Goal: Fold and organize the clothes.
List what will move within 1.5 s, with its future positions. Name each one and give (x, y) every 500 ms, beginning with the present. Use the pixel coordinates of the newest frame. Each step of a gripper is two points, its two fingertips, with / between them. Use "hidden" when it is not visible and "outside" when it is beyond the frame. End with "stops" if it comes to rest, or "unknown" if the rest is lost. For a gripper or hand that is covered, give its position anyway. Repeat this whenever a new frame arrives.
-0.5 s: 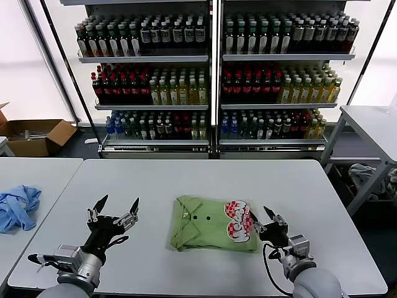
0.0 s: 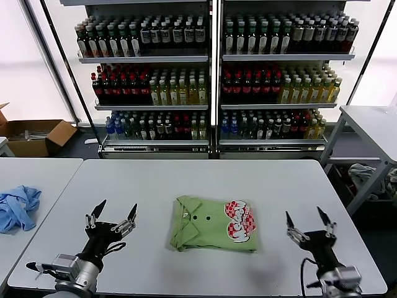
robot's left gripper: (106, 201)/(135, 205) (99, 216)/(128, 218) (95, 222)/(125, 223) (93, 222)/(122, 224)
robot's right gripper: (315, 209)/(286, 213) (353, 232)/(318, 231) (358, 237)/(323, 234) (354, 242)/(320, 240)

